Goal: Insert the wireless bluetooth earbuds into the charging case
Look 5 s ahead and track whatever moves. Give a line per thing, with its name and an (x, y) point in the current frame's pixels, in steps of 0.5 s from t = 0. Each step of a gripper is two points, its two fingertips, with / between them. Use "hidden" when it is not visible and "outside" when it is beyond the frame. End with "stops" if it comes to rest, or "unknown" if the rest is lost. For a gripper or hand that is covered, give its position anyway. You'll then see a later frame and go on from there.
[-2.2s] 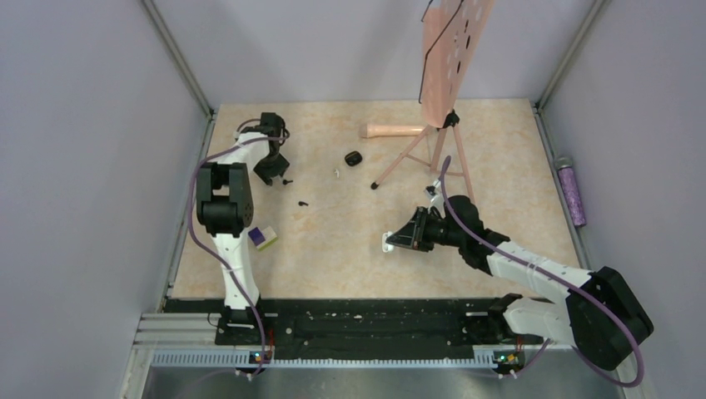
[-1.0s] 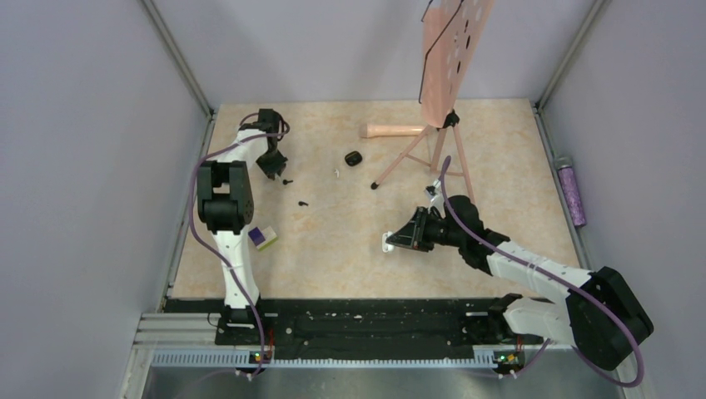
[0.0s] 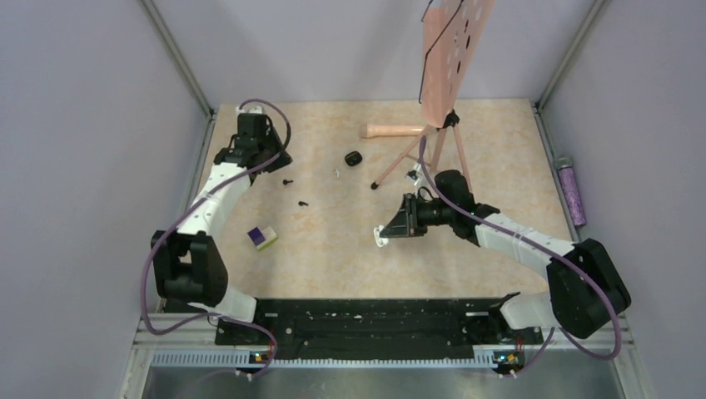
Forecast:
white charging case: (381, 235) (371, 225) (367, 215) (365, 203) (367, 200) (368, 198) stops
white earbud: hidden hidden (346, 166) (350, 173) (356, 181) (361, 189) (366, 194) stops
robot's left gripper: (285, 160)/(290, 158) (319, 155)/(323, 154) (341, 163)/(345, 164) (350, 173)/(353, 176) (356, 177)/(358, 182) (363, 190)/(364, 195) (366, 193)/(368, 197) stops
robot's right gripper: (383, 234)/(384, 234) (376, 222)/(376, 223) (371, 212)/(372, 212) (370, 199)/(370, 200) (371, 197)/(371, 198) (371, 194)/(371, 195) stops

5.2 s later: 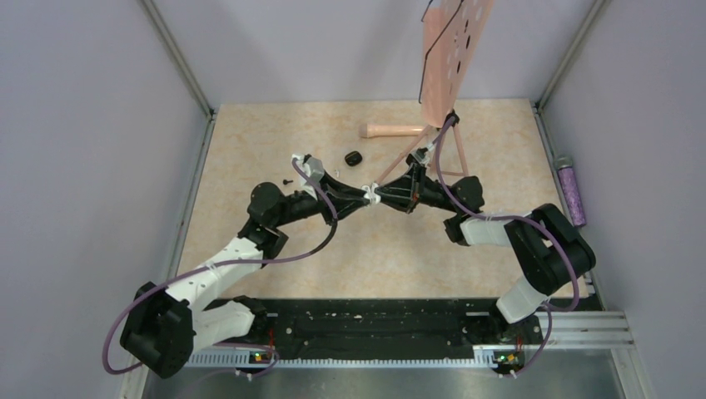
white charging case: (372, 194) (371, 194) (370, 196) (372, 206) (382, 220) (385, 225) (386, 226) (386, 226) (386, 227) (385, 224) (382, 219)
white earbud: (368, 195) (368, 196) (367, 200) (370, 211) (379, 225) (383, 230) (384, 230) (384, 230) (384, 231) (383, 229) (380, 224)
robot's left gripper: (368, 195)/(369, 199) (366, 190)/(371, 202) (358, 178)/(370, 202) (330, 150)/(355, 158) (321, 169)/(340, 165) (326, 167)/(341, 167) (330, 170)/(339, 170) (331, 171)/(338, 171) (332, 172)/(336, 172) (327, 169)/(331, 169) (334, 160)/(338, 160)
robot's right gripper: (375, 192)/(375, 193) (375, 191)/(375, 193) (375, 192)/(374, 194) (376, 206)/(376, 207) (388, 219)/(388, 220) (390, 222)/(390, 223) (390, 223)/(391, 224) (390, 223)/(391, 224) (390, 224)/(391, 225) (390, 222)/(390, 223) (387, 216)/(387, 217)

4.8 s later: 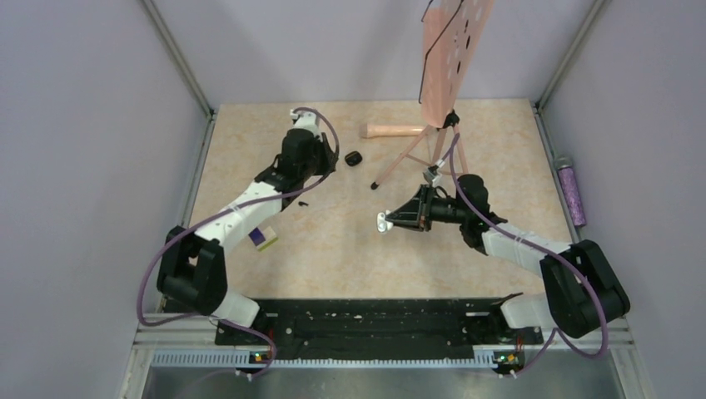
white earbud: hidden (343, 161) (351, 174) (364, 186) (374, 196) (377, 198) stops
robot's left gripper: (332, 157)/(336, 156) (341, 160)/(345, 162) (351, 171)/(353, 174) (367, 189)/(368, 192) (376, 194)/(377, 198) (378, 195)/(379, 199) (379, 195)/(380, 199) (377, 194)/(379, 198) (377, 194)/(378, 198) (376, 198)/(378, 202) (375, 197)/(381, 213)

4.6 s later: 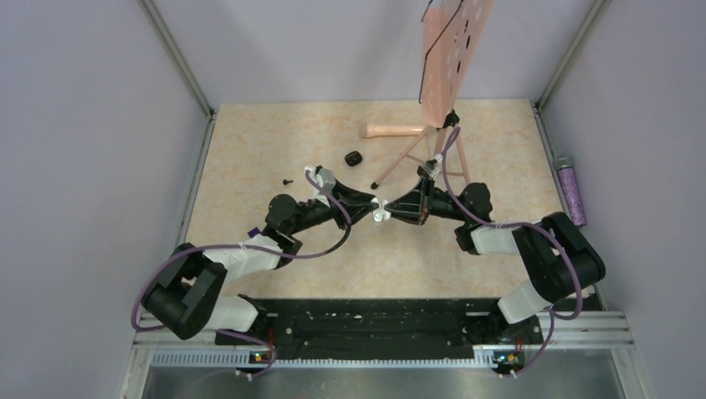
robot's left gripper: (376, 198)/(378, 204) (374, 196)/(381, 214) (375, 196)/(381, 213) (374, 200)/(380, 215) (376, 205)/(380, 219) (370, 193)/(378, 209) (370, 190)/(380, 202) (372, 197)/(381, 207) (374, 198)/(380, 203) stops

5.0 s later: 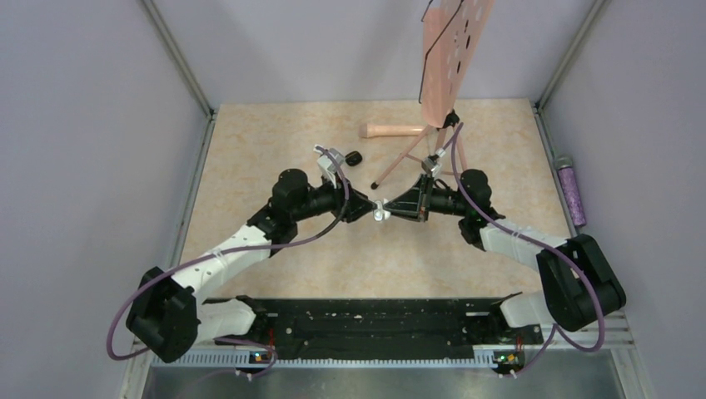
white charging case: (381, 211) (366, 230) (356, 246) (362, 251) (368, 256) stops
white earbud: (378, 215) (364, 235) (352, 248) hidden hidden hidden hidden hidden hidden hidden hidden
white earbud: (378, 206) (364, 227) (351, 240) hidden hidden hidden hidden hidden hidden hidden hidden
black charging case: (353, 159) (353, 159) (353, 159) (353, 159) (353, 159) (353, 159) (353, 158) (351, 158) (351, 164) (351, 190) (366, 217)
robot's left gripper: (367, 197)/(376, 204) (326, 177)/(340, 177) (300, 180)/(313, 174) (300, 181)/(313, 175) (301, 185)/(315, 179) (307, 174)/(330, 166) (330, 158)/(352, 156) (337, 156)/(358, 158) (345, 156)/(359, 159) (342, 187)/(357, 188) (358, 216)/(374, 214)
robot's right gripper: (385, 208)/(386, 208) (380, 219)/(381, 220) (356, 244)/(357, 245) (366, 253)/(367, 254) (373, 245)/(384, 249) (402, 229)/(415, 233) (412, 233)/(427, 238) stops

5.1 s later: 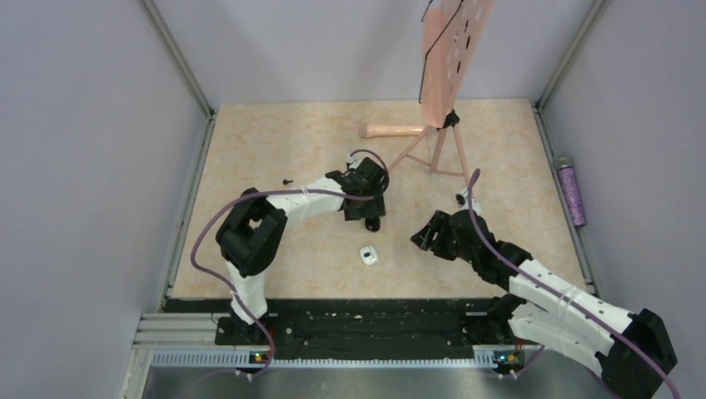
robot's left gripper: (359, 217)/(379, 214) (353, 211)/(373, 207) (342, 236)/(358, 229) (350, 237)/(364, 229) (337, 232)/(350, 222) (332, 230)/(345, 219) (331, 230)/(344, 219) (332, 230)/(345, 219) (340, 230)/(354, 216) (351, 232)/(359, 220) (357, 231)/(360, 226)
robot's right gripper: (414, 237)/(427, 243) (403, 243)/(416, 248) (382, 231)/(396, 234) (374, 228)/(387, 231) (372, 226)/(387, 226) (370, 228)/(385, 224) (372, 233)/(387, 226) (373, 232)/(383, 223) (370, 238)/(380, 231) (359, 235)/(369, 230) (357, 234)/(366, 229)

